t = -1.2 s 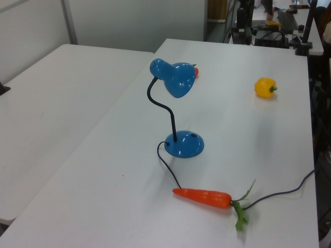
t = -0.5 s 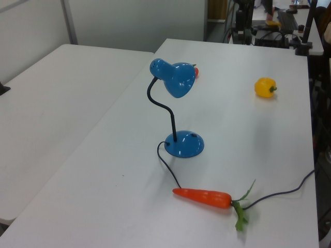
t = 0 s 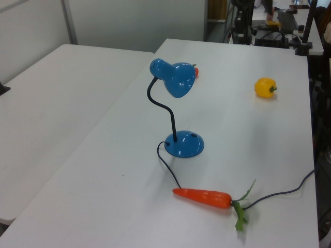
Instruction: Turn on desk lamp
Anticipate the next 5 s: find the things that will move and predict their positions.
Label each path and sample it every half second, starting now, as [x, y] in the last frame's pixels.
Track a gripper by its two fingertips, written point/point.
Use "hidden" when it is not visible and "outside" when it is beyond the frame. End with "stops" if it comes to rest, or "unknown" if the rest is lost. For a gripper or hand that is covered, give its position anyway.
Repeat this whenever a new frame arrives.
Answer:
gripper: [245, 37]/[242, 42] [241, 41]/[241, 42] [233, 58]/[233, 58] [227, 83]/[227, 83] [217, 103]/[217, 103] [205, 119]/[205, 119] [195, 131]/[195, 131] [192, 134]/[192, 134] [192, 134]/[193, 134] [190, 135]/[190, 135] [195, 134]/[195, 134]

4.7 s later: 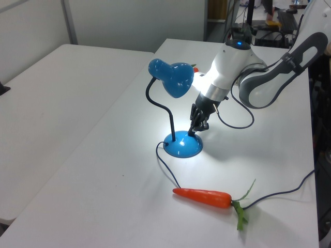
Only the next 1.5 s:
gripper: [190, 135]/[190, 135] [202, 129]/[202, 129] [226, 95]/[226, 95] [235, 54]/[235, 54]

